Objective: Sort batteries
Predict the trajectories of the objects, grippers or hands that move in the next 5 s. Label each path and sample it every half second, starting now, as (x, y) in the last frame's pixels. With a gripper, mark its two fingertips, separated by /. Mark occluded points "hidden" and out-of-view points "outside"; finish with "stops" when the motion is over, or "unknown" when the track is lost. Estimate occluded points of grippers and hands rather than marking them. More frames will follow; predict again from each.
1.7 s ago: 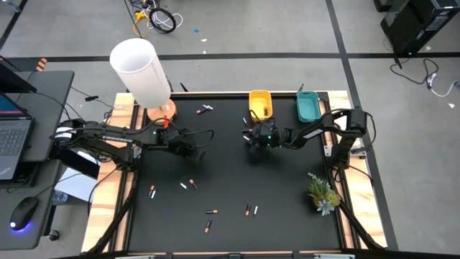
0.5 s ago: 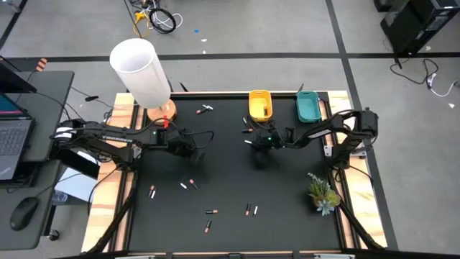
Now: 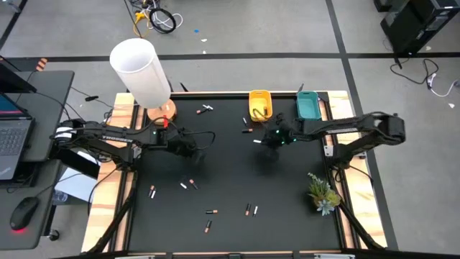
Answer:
left gripper: (204, 153)/(198, 163) (219, 138)/(217, 143) (221, 135)/(221, 139) (221, 135)/(221, 139) (221, 136)/(220, 140) (220, 130)/(219, 133) (216, 122)/(215, 126) (208, 132)/(207, 136) (203, 147)/(198, 157) (201, 154)/(193, 166) (201, 155)/(193, 167)
right gripper: (259, 144)/(260, 140) (288, 119)/(290, 116) (303, 113)/(305, 110) (304, 113)/(309, 108) (296, 106)/(302, 99) (263, 103)/(267, 96) (245, 128)/(246, 121) (241, 136)/(241, 130) (253, 166)/(251, 159) (258, 196)/(254, 190) (258, 211)/(252, 205)

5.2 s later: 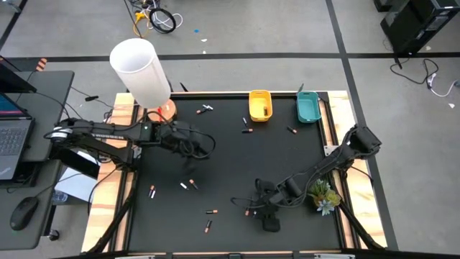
left gripper: (201, 155)/(193, 168) (207, 150)/(201, 159) (213, 145)/(210, 150) (215, 143)/(214, 146) (216, 142)/(214, 146) (216, 142)/(214, 146) (216, 141)/(214, 145) (216, 141)/(214, 145) (216, 142)/(214, 146) stops
right gripper: (258, 214)/(252, 208) (258, 214)/(252, 209) (259, 214)/(252, 209) (259, 214)/(252, 209) (259, 214)/(252, 209) (260, 214)/(253, 209) (261, 216)/(254, 210) (261, 218)/(255, 211) (262, 222)/(256, 211) (255, 226)/(250, 214) (251, 226)/(248, 217)

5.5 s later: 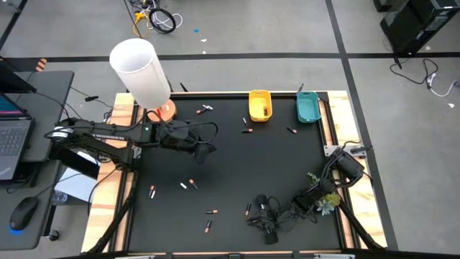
left gripper: (216, 147)/(215, 151) (217, 147)/(216, 151) (218, 144)/(216, 147) (219, 141)/(218, 145) (220, 138)/(219, 142) (222, 136)/(221, 140) (220, 131)/(219, 135) (217, 125)/(216, 129) (215, 122)/(214, 125) (216, 130)/(216, 133) (218, 137)/(217, 141)
right gripper: (249, 224)/(247, 220) (263, 207)/(262, 204) (268, 161)/(268, 157) (279, 141)/(280, 138) (291, 128)/(293, 124) (304, 115)/(306, 111) (297, 116)/(300, 111) (285, 120)/(288, 115) (276, 122)/(278, 116) (274, 114)/(277, 107) (272, 106)/(275, 99)

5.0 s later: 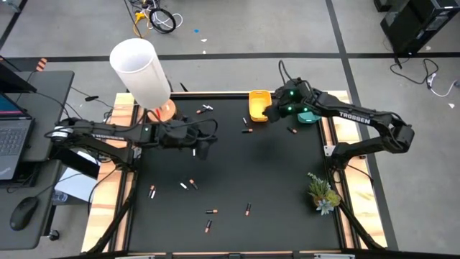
right gripper: (272, 106)/(275, 99) (259, 119)/(262, 112) (246, 131)/(248, 124) (248, 140)/(249, 130) (247, 138)/(249, 128) (247, 137)/(248, 128) (247, 138)/(249, 129) (246, 139)/(248, 129) (243, 139)/(246, 129) (240, 140)/(244, 125) (240, 140)/(242, 124)

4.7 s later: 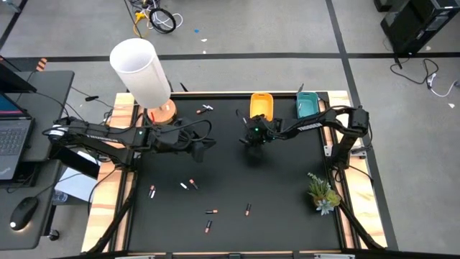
left gripper: (216, 141)/(216, 145) (216, 141)/(216, 145) (216, 142)/(216, 145) (216, 142)/(216, 146) (216, 142)/(216, 146) (216, 142)/(216, 146) (217, 142)/(216, 145) (217, 142)/(216, 145) (216, 137)/(215, 140) (215, 128)/(214, 131) (214, 119)/(214, 122)
right gripper: (240, 140)/(242, 124) (240, 140)/(242, 124) (241, 141)/(242, 124) (248, 140)/(248, 124) (256, 124)/(258, 114) (254, 114)/(261, 108) (261, 111)/(269, 107) (267, 106)/(274, 102) (276, 103)/(282, 98) (286, 110)/(290, 104) (284, 121)/(290, 116)

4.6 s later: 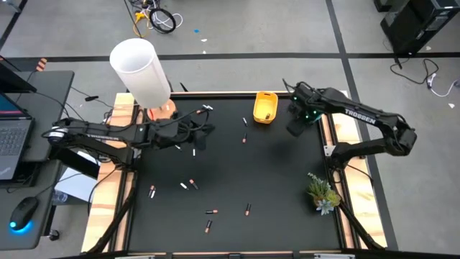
left gripper: (215, 126)/(214, 129) (214, 117)/(214, 120) (213, 109)/(213, 112) stops
right gripper: (287, 112)/(292, 106) (283, 124)/(290, 119) (280, 135)/(288, 131) (280, 132)/(288, 128) (278, 124)/(287, 121) (277, 115)/(285, 112) (275, 111)/(284, 108) (276, 112)/(285, 109) (277, 116)/(286, 114) (279, 121)/(287, 118) (282, 129)/(290, 126)

